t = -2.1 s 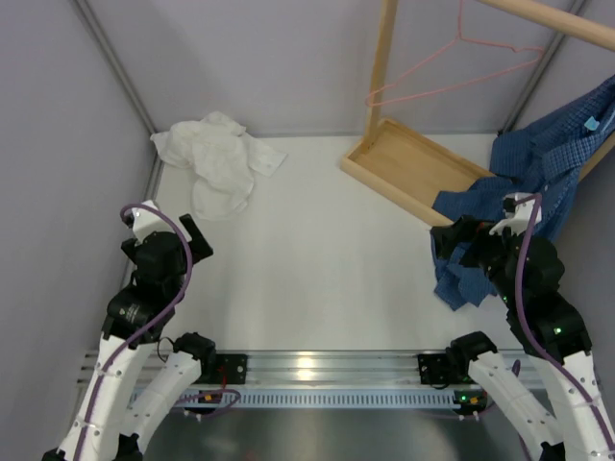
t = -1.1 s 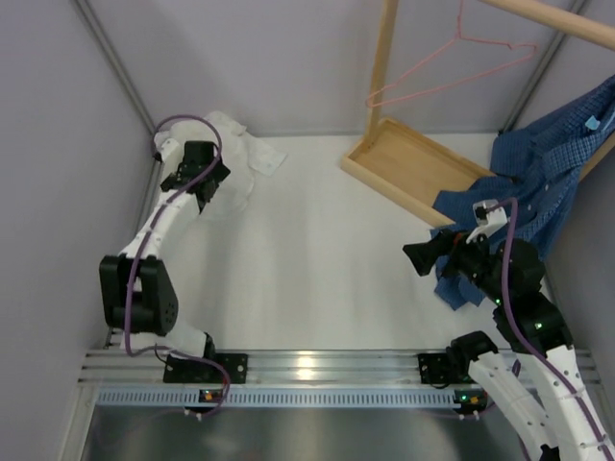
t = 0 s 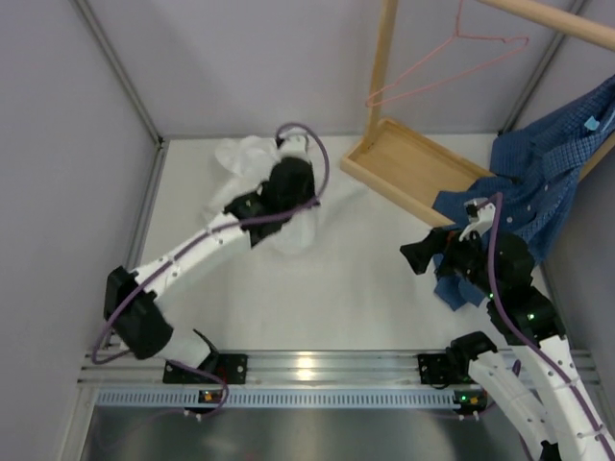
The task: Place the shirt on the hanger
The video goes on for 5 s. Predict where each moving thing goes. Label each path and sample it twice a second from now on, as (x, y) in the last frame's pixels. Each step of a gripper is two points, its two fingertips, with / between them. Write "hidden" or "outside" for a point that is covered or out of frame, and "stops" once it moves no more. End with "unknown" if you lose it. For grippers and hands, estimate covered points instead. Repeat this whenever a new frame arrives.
white shirt: (266, 193) (338, 276) (338, 286) (337, 287) (339, 287) (350, 286) (353, 285) (354, 284) (346, 272) (319, 239) (298, 230)
robot's left gripper: (308, 187)/(308, 187) (303, 288)/(334, 303) (236, 269)/(268, 256) (217, 268)/(245, 256) (222, 264)/(256, 256) (276, 228)/(308, 231) (281, 239)/(311, 247) (298, 232)/(317, 241) (313, 234)/(313, 234) (219, 91)/(219, 91) (298, 254)/(298, 254)
robot's right gripper: (402, 246)/(433, 242) (401, 237)/(433, 234) (304, 208)/(330, 195) (287, 220)/(303, 205) (304, 210)/(305, 209) (375, 234)/(376, 233) (380, 240)/(381, 239) (377, 249)/(378, 248) (378, 247)/(378, 246) (360, 167)/(361, 165) (365, 274)/(387, 254)

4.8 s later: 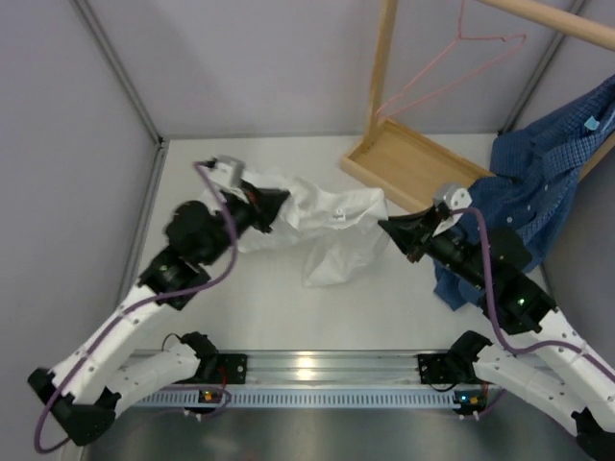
white shirt: (307, 222) (279, 248) (274, 247) (276, 245) (286, 249) stops
robot's left gripper: (287, 191)/(287, 191) (288, 245)/(288, 245) (275, 239)/(275, 239) (280, 233)/(280, 233) (312, 242)/(339, 259) (332, 237)/(353, 254) (335, 240)/(335, 240) (324, 248)/(324, 248) (322, 257)/(322, 257) (321, 268)/(321, 268) (321, 273)/(321, 273)
robot's right gripper: (378, 221)/(380, 218) (366, 266)/(390, 244) (319, 255)/(329, 235) (335, 226)/(335, 225) (371, 224)/(372, 223) (370, 224)/(371, 224) (364, 223)/(367, 222) (393, 152)/(427, 155) (398, 65)/(432, 77) (441, 108)/(452, 111) (448, 117)/(452, 118)

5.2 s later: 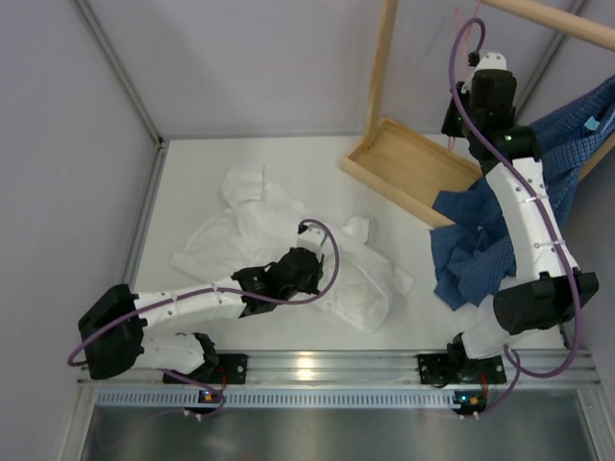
white shirt: (288, 252) (288, 252) (288, 252) (288, 252) (288, 252) (288, 243) (289, 239) (289, 240) (287, 237) stops
pink wire hanger: (461, 69) (458, 69) (460, 68) (465, 60) (444, 98) (403, 182) (378, 230) (373, 239) (377, 235) stops
robot's left gripper: (321, 273)/(321, 273) (322, 275)/(322, 275) (323, 275)/(323, 275) (321, 274)/(321, 274) (315, 267)/(315, 267) (299, 214)/(299, 214) (301, 199)/(301, 199) (303, 209)/(303, 209) (302, 201)/(302, 201) stops
robot's right gripper: (447, 118)/(449, 118) (452, 117)/(454, 118) (454, 116)/(456, 116) (459, 106)/(460, 106) (455, 118)/(457, 118) (412, 260)/(413, 259) (401, 286)/(402, 285) (397, 281)/(398, 281) (404, 278)/(405, 278) stops

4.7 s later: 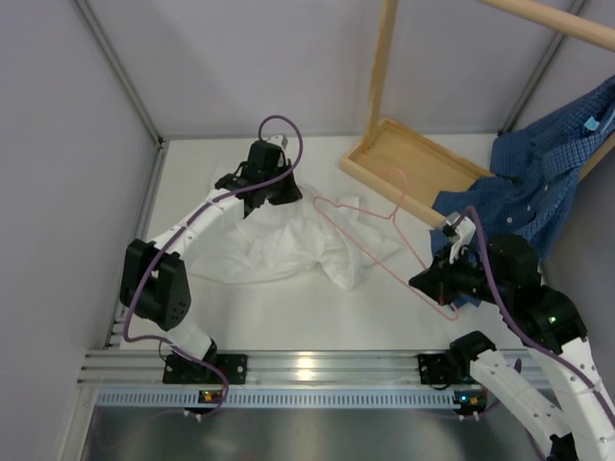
white shirt: (283, 234) (284, 234) (286, 234) (287, 235) (288, 236) (290, 236) (293, 238) (289, 248) (301, 230) (300, 228) (302, 234)
pink wire hanger: (386, 237) (373, 232) (373, 232) (371, 236) (366, 231) (358, 241) (363, 227) (344, 234) (351, 219) (354, 217) (362, 221)
robot's left gripper: (299, 196)/(299, 196) (306, 199)/(306, 199) (306, 203)/(306, 203) (307, 206)/(307, 206) (312, 213)/(312, 213) (347, 223)/(347, 223) (337, 212)/(337, 212) (344, 221)/(344, 221) (365, 241)/(365, 241) (365, 229)/(365, 229) (350, 185)/(381, 224)
robot's right gripper: (409, 280)/(410, 280) (395, 271)/(396, 270) (396, 267)/(397, 267) (391, 280)/(392, 279) (387, 265)/(388, 264) (373, 270)/(374, 270) (372, 261)/(372, 260) (345, 275)/(345, 274) (355, 254)/(356, 253) (358, 256)/(359, 256) (365, 259)/(366, 258)

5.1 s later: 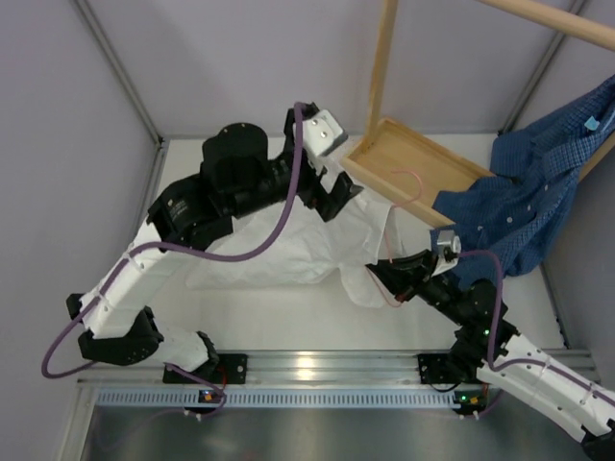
white shirt: (303, 236) (295, 246) (294, 253) (288, 259) (286, 261) (285, 255) (281, 263) (280, 265) (276, 267) (274, 272) (272, 275)
pink wire hanger: (365, 222) (367, 233) (361, 243) (347, 250) (335, 247) (322, 222) (319, 221) (317, 220) (307, 225) (299, 232) (299, 233)
robot's left gripper: (332, 148)/(362, 188) (373, 178)/(370, 223) (372, 218)/(364, 247) (366, 244)/(363, 251) (354, 241)/(354, 243) (340, 205)/(341, 206) (333, 203)/(334, 204) (331, 202)/(332, 204) (314, 211)/(315, 212) (302, 211)/(303, 213) (305, 209)/(306, 210)
robot's right gripper: (368, 261)/(369, 260) (368, 276)/(369, 275) (366, 287)/(366, 286) (360, 290)/(360, 289) (369, 292)/(382, 258) (367, 293)/(380, 281) (356, 273)/(362, 268) (373, 251)/(374, 250) (382, 237)/(383, 236) (358, 257)/(359, 256) (352, 269)/(353, 268)

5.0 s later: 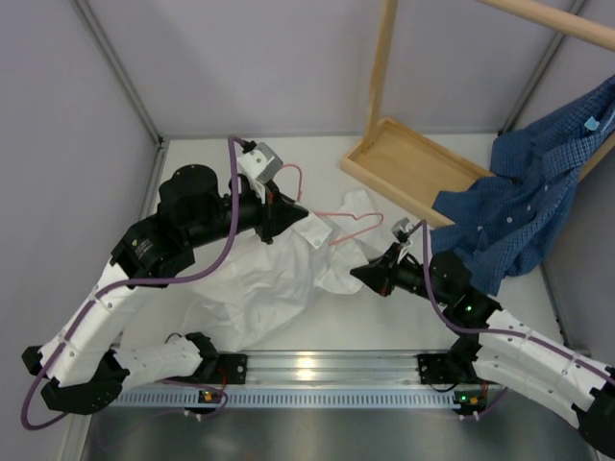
white shirt: (272, 275) (271, 275) (278, 266) (284, 263) (294, 266) (309, 291) (312, 307) (313, 305) (319, 285) (342, 282) (346, 270)
pink wire hanger: (299, 232) (293, 241) (278, 239) (282, 217) (303, 219) (320, 252) (325, 278) (334, 270) (354, 244) (376, 250) (396, 236)
robot's left gripper: (305, 209)/(306, 210) (297, 220)/(298, 222) (278, 220)/(279, 221) (297, 183)/(298, 184) (330, 196)/(331, 197) (351, 244)/(351, 245) (351, 259)/(351, 261) (354, 249)/(352, 267) (244, 203)/(277, 219) (282, 232)/(283, 233) (243, 218)/(243, 218)
robot's right gripper: (351, 269)/(353, 268) (367, 246)/(368, 245) (375, 209)/(375, 208) (335, 266)/(335, 266) (377, 270)/(392, 255) (355, 245)/(367, 223) (344, 250)/(351, 231) (335, 237)/(336, 235) (369, 215)/(370, 214) (391, 222)/(392, 221) (415, 211)/(417, 210)

